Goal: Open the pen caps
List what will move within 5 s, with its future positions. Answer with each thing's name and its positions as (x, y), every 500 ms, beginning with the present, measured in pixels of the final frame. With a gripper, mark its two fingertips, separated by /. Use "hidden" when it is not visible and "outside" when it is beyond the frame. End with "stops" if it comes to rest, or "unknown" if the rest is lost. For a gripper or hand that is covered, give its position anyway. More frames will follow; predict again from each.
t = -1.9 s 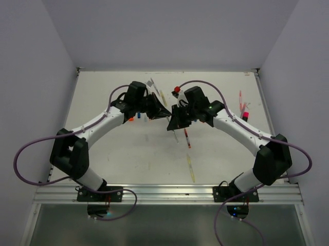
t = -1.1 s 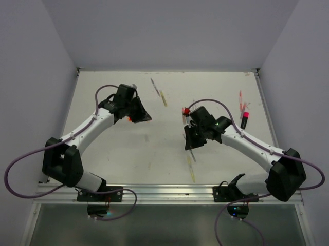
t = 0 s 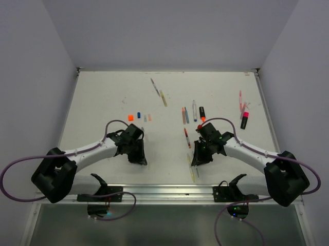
clear cap of green pen: (147, 166) (151, 166) (155, 167) (158, 167) stops
pale yellow marker: (163, 98) (163, 98) (163, 98) (163, 98) (163, 98) (163, 98) (163, 98) (163, 98) (165, 97) (173, 99) (176, 114)
robot's left gripper: (146, 163)/(146, 163) (149, 164)/(149, 164) (148, 164)/(151, 163) (146, 164)/(154, 162) (143, 164)/(152, 161) (141, 153)/(151, 150) (141, 139)/(151, 136) (140, 141)/(150, 138) (139, 141)/(149, 138) (146, 124)/(156, 121) (157, 113)/(166, 109)
robot's right gripper: (193, 164)/(194, 165) (193, 166)/(194, 166) (192, 166)/(195, 167) (191, 164)/(195, 164) (188, 149)/(192, 148) (169, 116)/(174, 116) (161, 97)/(165, 96) (163, 99)/(166, 99) (163, 99)/(164, 99) (177, 97)/(178, 97) (182, 124)/(183, 124)

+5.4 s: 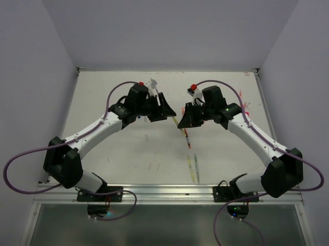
pale yellow marker: (178, 126) (178, 125) (177, 125) (176, 126) (174, 126) (178, 137) (182, 122) (187, 113) (191, 111) stops
pale yellow marker cap: (174, 119) (174, 119) (174, 118) (174, 118) (172, 119) (161, 108) (150, 113) (142, 115) (138, 115) (139, 115) (141, 115)
robot's left gripper: (167, 117)/(175, 114) (169, 115)/(177, 111) (172, 116)/(177, 114) (177, 114)/(177, 114) (175, 116)/(175, 115) (159, 99)/(159, 99) (152, 112)/(152, 112) (140, 113)/(140, 113) stops
robot's right gripper: (179, 126)/(179, 126) (177, 126)/(178, 126) (177, 125)/(178, 125) (175, 126)/(176, 126) (172, 127)/(173, 127) (177, 142)/(177, 142) (182, 119)/(182, 119) (184, 111)/(185, 111) (189, 110)/(190, 110) (189, 110)/(191, 110) (188, 113)/(192, 113)

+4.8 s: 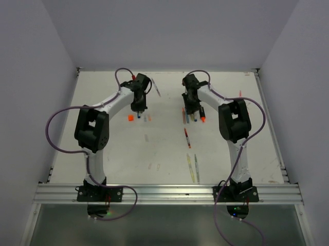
purple pen: (156, 87) (156, 87) (156, 87) (156, 87) (156, 87) (156, 87) (156, 87) (155, 87) (154, 86) (160, 86) (169, 115)
clear cap of purple pen: (153, 80) (153, 80) (153, 80) (153, 80) (153, 80) (153, 80) (153, 80) (151, 80) (151, 79) (155, 79) (163, 107)
robot's left gripper: (140, 112)/(141, 112) (141, 115)/(142, 115) (142, 115)/(143, 115) (140, 117)/(145, 117) (138, 109)/(145, 109) (138, 98)/(146, 97) (141, 103)/(149, 101) (142, 101)/(150, 98) (142, 101)/(150, 98) (144, 95)/(151, 91) (155, 102)/(162, 98)
robot's right gripper: (188, 113)/(192, 113) (187, 113)/(191, 113) (185, 107)/(190, 106) (184, 106)/(189, 105) (170, 88)/(176, 87) (157, 96)/(163, 94) (157, 95)/(163, 92) (158, 95)/(161, 94) (158, 92)/(158, 92) (166, 95)/(166, 95) (178, 124)/(178, 124)

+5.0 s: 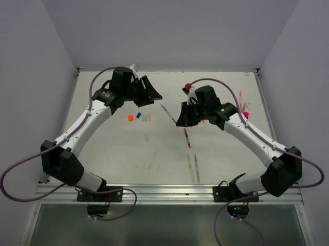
purple pen: (169, 115) (170, 116) (168, 117) (167, 119) (167, 121) (168, 123) (169, 128) (187, 140) (196, 152) (204, 161) (204, 163)
clear cap of purple pen: (163, 107) (164, 108) (163, 108) (163, 109) (164, 111) (164, 112) (160, 114) (150, 119) (143, 141) (141, 159) (143, 161)
robot's left gripper: (154, 101)/(162, 97) (159, 110)/(166, 105) (162, 110)/(165, 108) (166, 105)/(167, 104) (168, 108)/(169, 107) (169, 108)/(169, 108) (162, 104)/(162, 103) (150, 114)/(150, 113) (142, 141)/(142, 141) (141, 159)/(142, 159) (143, 159)/(144, 159)
robot's right gripper: (177, 124)/(177, 124) (177, 124)/(177, 124) (175, 125)/(175, 125) (172, 128)/(173, 127) (167, 121)/(170, 120) (165, 121)/(165, 121) (167, 134)/(167, 134) (185, 142)/(185, 142) (194, 151)/(195, 151) (203, 160)/(203, 160) (202, 163)/(203, 163)

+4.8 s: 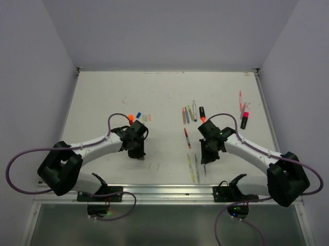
clear cap of purple pen: (142, 159) (144, 163) stops
pink pen: (241, 100) (241, 100) (241, 100) (241, 100) (241, 100) (241, 100) (241, 100) (240, 100) (237, 99) (230, 96) (181, 108)
clear cap of pink pen: (241, 93) (241, 93) (241, 93) (241, 93) (241, 93) hidden hidden hidden hidden hidden (172, 98)
robot's left gripper: (143, 158)/(143, 158) (144, 161)/(145, 161) (141, 164)/(145, 163) (136, 165)/(143, 164) (144, 143)/(154, 142) (157, 135)/(166, 137) (156, 130)/(165, 131) (155, 132)/(163, 132) (154, 131)/(163, 132) (153, 127)/(161, 127) (157, 109)/(163, 107)
robot's right gripper: (202, 163)/(203, 163) (202, 163)/(204, 164) (202, 164)/(205, 164) (201, 162)/(205, 162) (206, 128)/(215, 130) (230, 99)/(239, 103) (235, 102)/(244, 106) (235, 104)/(243, 106) (234, 103)/(236, 104) (231, 103)/(232, 103) (182, 106)/(183, 106)

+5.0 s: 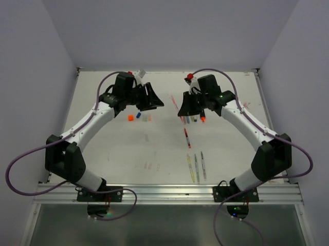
pink pen: (177, 109) (173, 119) (171, 122) (168, 123) (168, 124) (182, 134) (200, 148) (206, 158) (210, 163) stops
clear cap of pink pen: (172, 98) (168, 109) (165, 112) (164, 111) (164, 112) (154, 120) (141, 131) (138, 147) (137, 159) (139, 166) (141, 166)
robot's left gripper: (157, 107)/(163, 104) (161, 110)/(168, 106) (163, 111)/(169, 108) (168, 108)/(168, 108) (168, 107)/(168, 107) (160, 98)/(160, 98) (143, 127)/(143, 127) (139, 148)/(139, 148) (137, 157)/(138, 157) (138, 163)/(140, 163) (136, 163)/(143, 162)
robot's right gripper: (179, 114)/(180, 114) (176, 126)/(176, 126) (173, 127)/(173, 127) (168, 122)/(170, 121) (164, 120)/(165, 120) (171, 147)/(171, 147) (199, 145)/(199, 145) (205, 154)/(206, 154) (209, 160)/(210, 160) (208, 160)/(210, 161) (202, 158)/(210, 159)

